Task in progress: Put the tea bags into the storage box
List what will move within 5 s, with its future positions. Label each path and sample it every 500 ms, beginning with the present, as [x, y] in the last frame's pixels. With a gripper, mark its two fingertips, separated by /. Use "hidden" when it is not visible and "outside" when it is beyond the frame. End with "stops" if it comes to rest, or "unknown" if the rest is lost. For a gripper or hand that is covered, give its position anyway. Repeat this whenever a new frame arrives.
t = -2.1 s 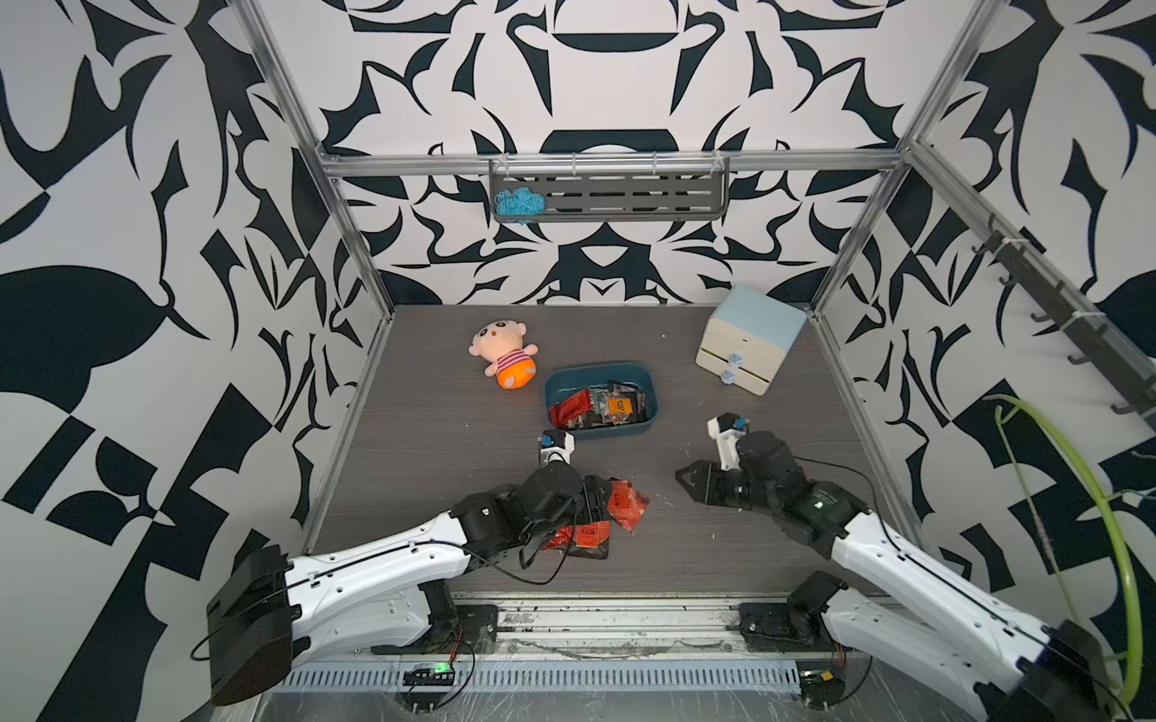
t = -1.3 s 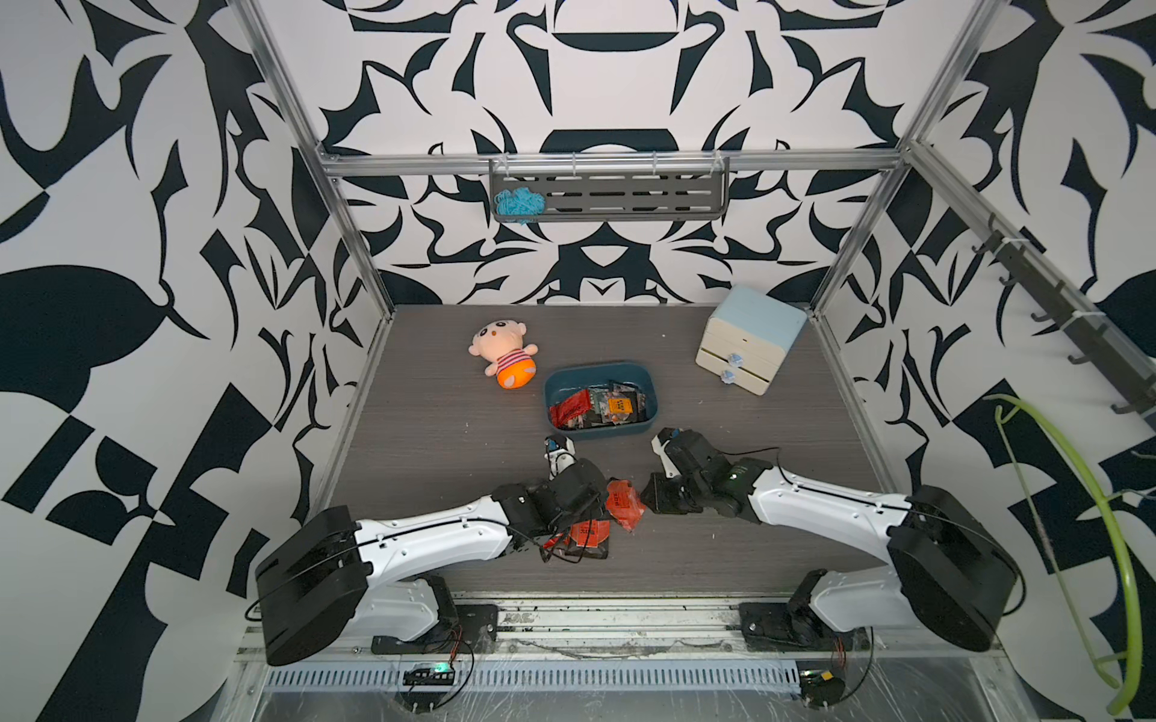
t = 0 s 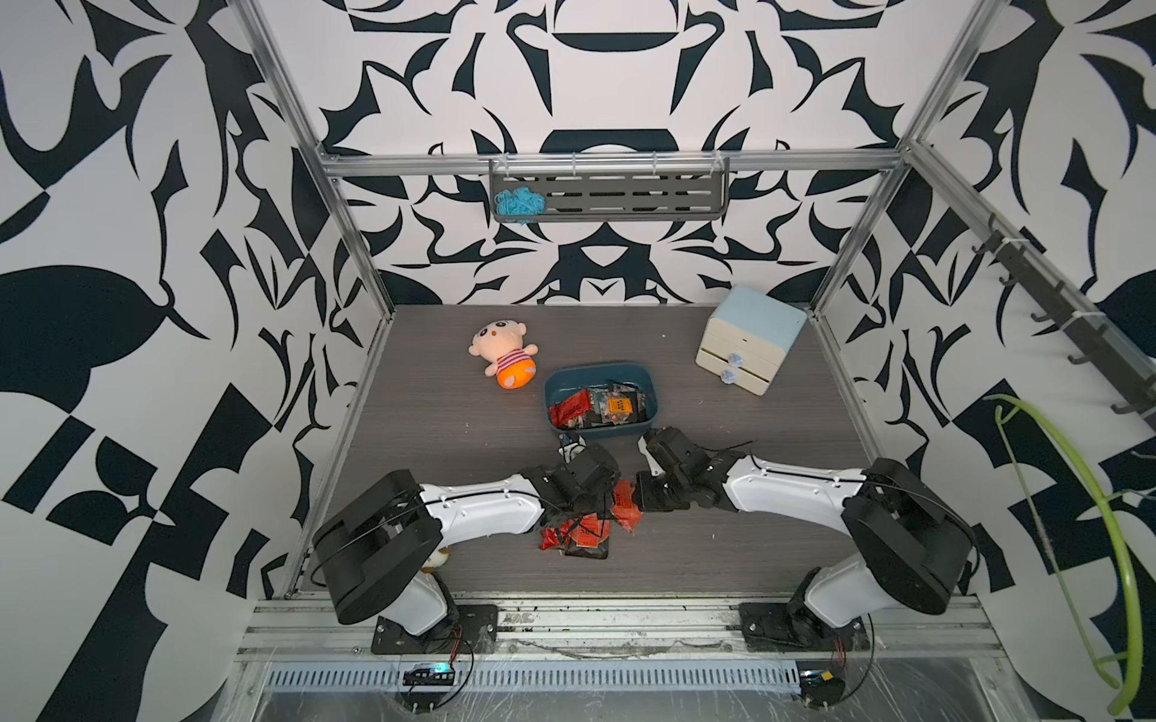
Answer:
shiny red tea bag: [621, 498] [623, 498] [623, 498] [625, 495] hidden hidden hidden hidden [638, 401] stops
left gripper: [620, 484]/[612, 511] [623, 484]/[616, 507] [627, 487]/[621, 502] [624, 486]/[622, 495] [606, 467]/[604, 476] [617, 384]/[615, 393] [635, 373]/[632, 385] [630, 373]/[625, 389] [613, 378]/[606, 398] [611, 437]/[604, 460] [635, 474]/[624, 503]
right gripper: [634, 487]/[639, 509] [636, 487]/[639, 509] [636, 487]/[639, 509] [641, 482]/[647, 506] [668, 462]/[673, 490] [685, 468]/[690, 500] [687, 472]/[694, 505] [683, 476]/[691, 508] [674, 481]/[684, 510] [661, 485]/[670, 509] [651, 489]/[660, 511]

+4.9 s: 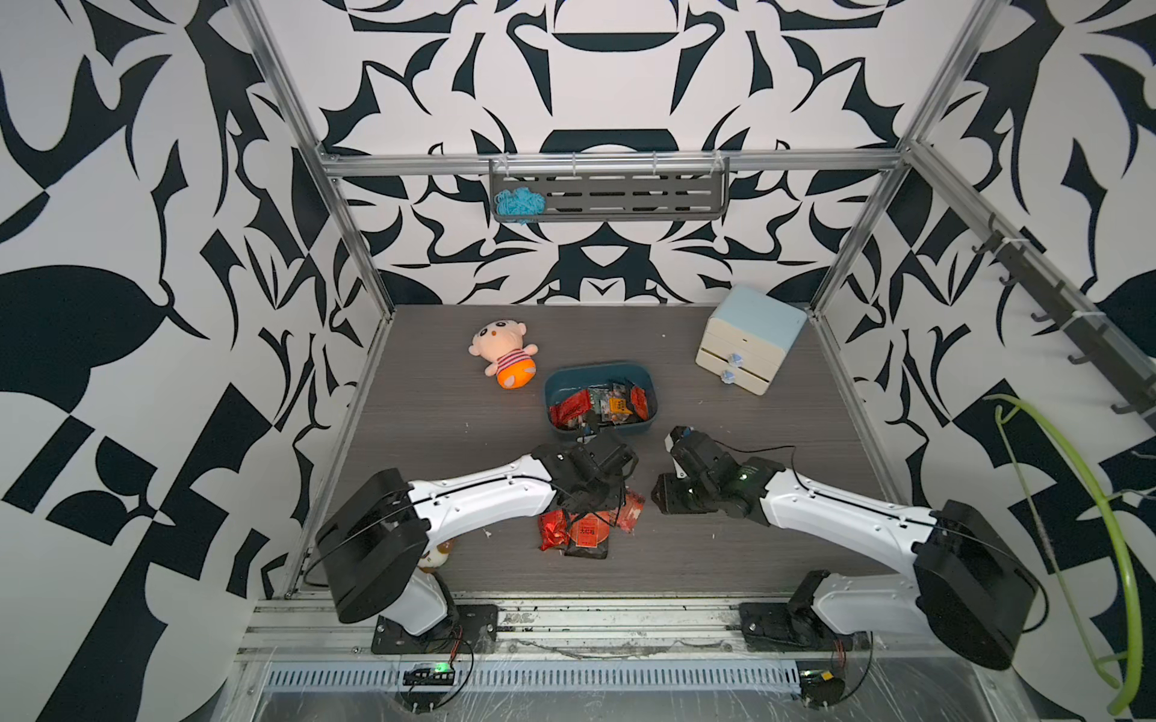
black tea bag with pale red label: [620, 505] [620, 505] [620, 505] [620, 505] [623, 502] [641, 497] [666, 449] [634, 402] [607, 386] stops
left gripper: [634, 473]/[623, 502] [641, 480]/[629, 507] [644, 481]/[631, 507] [645, 482]/[632, 507] [643, 482]/[630, 507] [633, 479]/[622, 507] [590, 487]/[581, 511] [545, 493]/[538, 515] [524, 502]/[519, 523] [526, 507]/[520, 529] [536, 514]/[530, 537]
right gripper: [652, 489]/[661, 511] [648, 489]/[657, 511] [644, 493]/[652, 514] [638, 495]/[644, 512] [637, 498]/[640, 507] [653, 492]/[655, 499] [674, 448]/[675, 455] [640, 399]/[641, 407] [613, 379]/[615, 386] [615, 386]/[621, 404] [612, 446]/[620, 464]

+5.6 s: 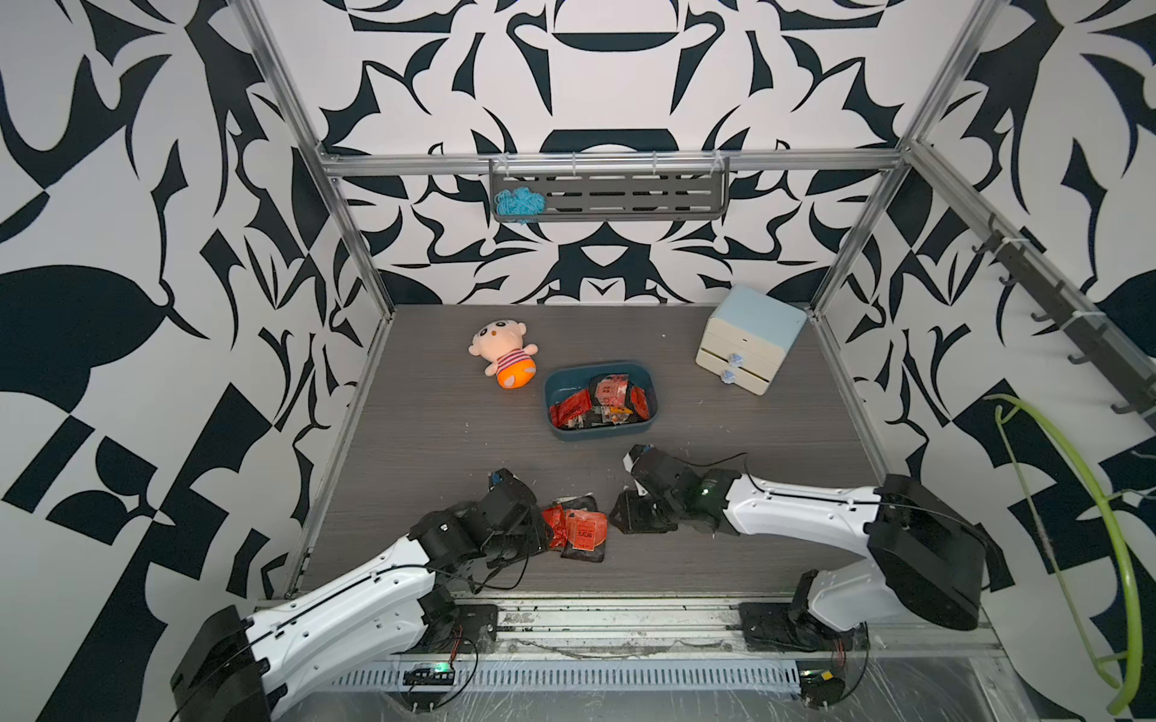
black tea bag with bright red label: [585, 534] [584, 534] [583, 534] [578, 531] [578, 529] [623, 505] [674, 477] [648, 410] [621, 386] [613, 394] [610, 399]
black tea bag with yellow label: [580, 516] [580, 516] [580, 516] [580, 516] [580, 516] [594, 515] [603, 511] stops
left gripper: [547, 522]/[542, 547] [553, 520]/[548, 546] [558, 518]/[555, 545] [560, 518]/[555, 545] [560, 518]/[555, 545] [573, 512]/[567, 540] [573, 503]/[566, 531] [538, 509]/[532, 535] [520, 516]/[515, 541] [530, 514]/[524, 540] [547, 507]/[542, 532]
right gripper: [609, 514]/[620, 532] [603, 519]/[613, 538] [598, 523]/[605, 543] [591, 520]/[598, 536] [591, 522]/[592, 531] [632, 499]/[634, 508] [683, 476]/[683, 485] [659, 409]/[659, 416] [630, 379]/[632, 391] [642, 391]/[651, 410] [681, 410]/[701, 439]

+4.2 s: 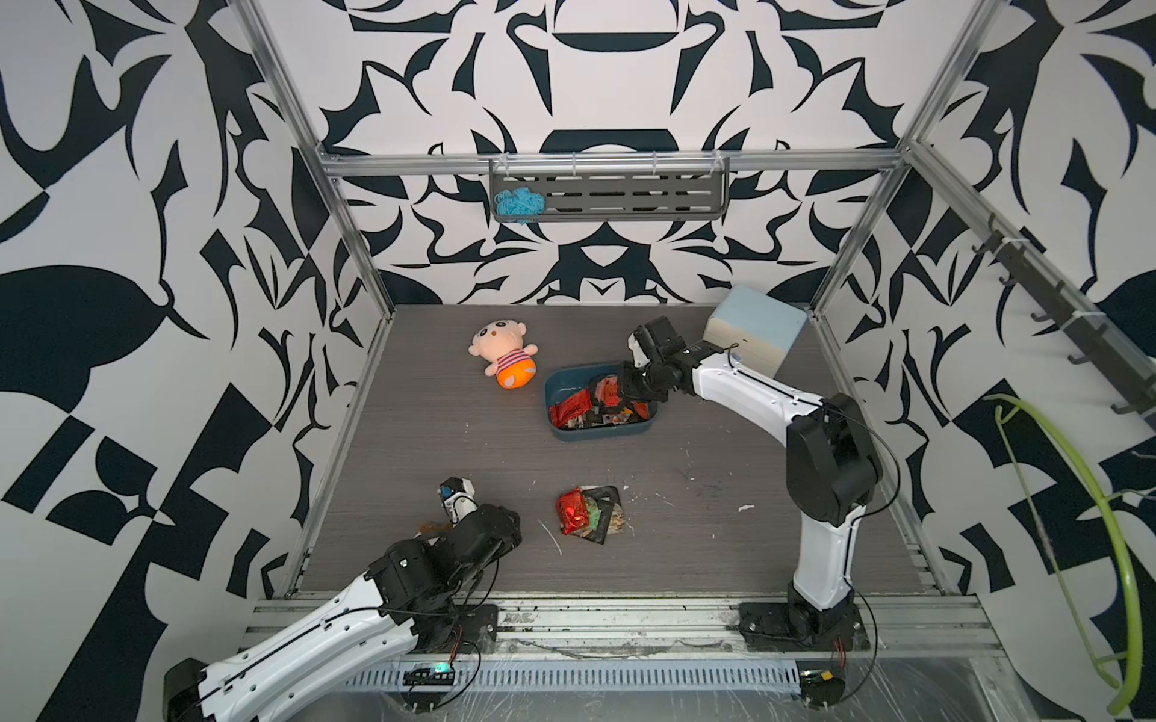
black tea bag with green label: [591, 518] [591, 518] [591, 518] [591, 518] [591, 518] [590, 517] [594, 514] [621, 500] [677, 458] [646, 393] [630, 392]
black tea bag with yellow label: [605, 511] [605, 511] [605, 511] [605, 511] [605, 511] [603, 511] [604, 509] [616, 503] [627, 500] stops
left gripper: [520, 518]/[515, 543] [538, 511]/[532, 536] [560, 506]/[555, 532] [573, 505]/[568, 532] [573, 505]/[568, 532] [573, 505]/[567, 532] [570, 505]/[565, 532] [564, 505]/[560, 531] [561, 505]/[558, 531] [544, 502]/[539, 526] [538, 501]/[532, 524]
right gripper: [621, 381]/[625, 395] [660, 400]/[674, 424] [656, 463]/[675, 487] [619, 512]/[635, 531] [604, 512]/[618, 530] [601, 509]/[611, 524] [607, 506]/[611, 516] [634, 496]/[635, 505] [685, 463]/[685, 472] [656, 387]/[656, 396] [647, 377]/[651, 394]

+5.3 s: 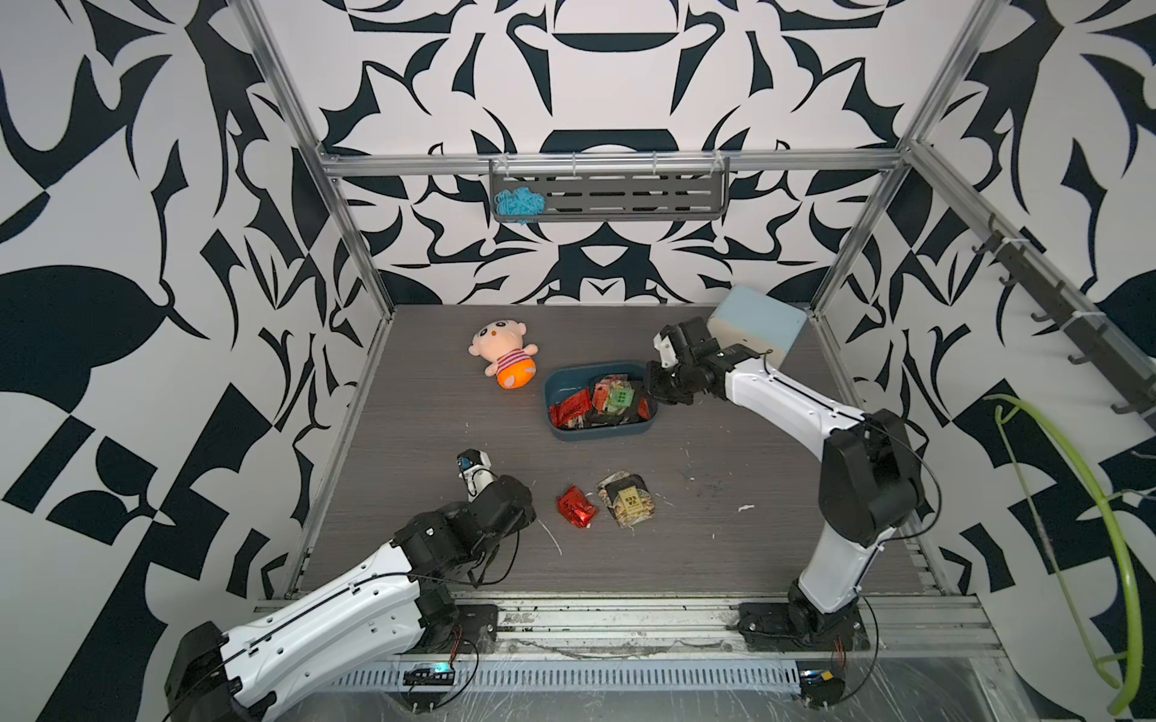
black tea bag with yellow label: [627, 500] [627, 500] [627, 500] [627, 500] [630, 500] [630, 500] [633, 502] [662, 494] [672, 466] [638, 405] [604, 387]
left gripper: [535, 500]/[529, 523] [556, 493]/[551, 516] [623, 477]/[616, 505] [643, 479]/[632, 508] [649, 480]/[637, 509] [649, 482]/[636, 509] [645, 482]/[633, 511] [631, 471]/[623, 498] [590, 477]/[582, 505] [552, 484]/[544, 509] [527, 484]/[522, 511]
right gripper: [645, 377]/[652, 399] [695, 392]/[708, 417] [686, 484]/[704, 504] [670, 502]/[689, 519] [656, 505]/[674, 518] [645, 501]/[659, 513] [645, 500]/[650, 508] [675, 495]/[677, 503] [685, 470]/[686, 477] [649, 407]/[651, 414] [616, 381]/[619, 392]

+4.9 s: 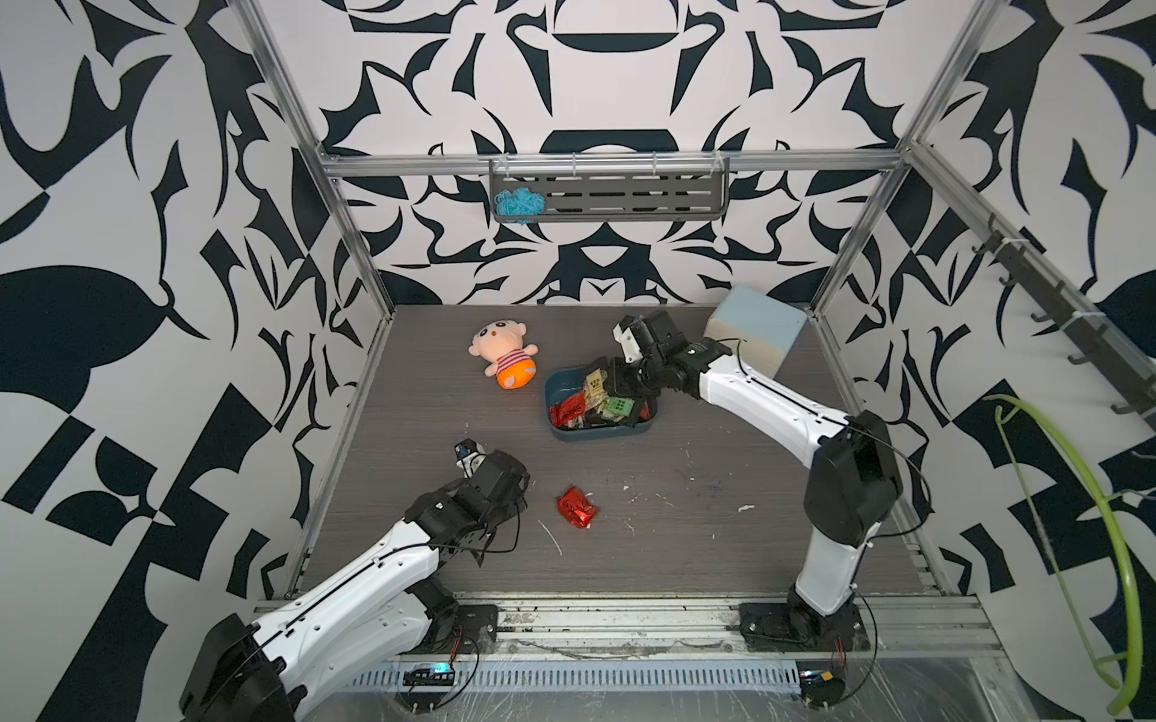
black tea bag with yellow label: [598, 383] [621, 401] stops
crinkled red foil tea bag: [578, 507] [578, 507] [578, 507] [578, 507] [578, 507] [578, 507] [578, 507] [580, 507] [580, 505] [580, 504] [621, 497]
left gripper: [527, 484]/[522, 511] [527, 486]/[522, 513] [529, 484]/[523, 511] [531, 487]/[529, 513] [546, 497]/[542, 522] [565, 502]/[560, 527] [573, 500]/[567, 527] [580, 498]/[574, 527] [578, 500]/[574, 529] [578, 500]/[574, 529] [560, 501]/[555, 528]
right gripper: [607, 379]/[609, 386] [639, 388]/[647, 408] [638, 384]/[647, 404] [670, 386]/[683, 408] [664, 451]/[682, 473] [638, 509]/[657, 529] [610, 516]/[629, 534] [592, 507]/[606, 525] [582, 502]/[592, 520] [580, 505]/[585, 514] [630, 499]/[634, 508]

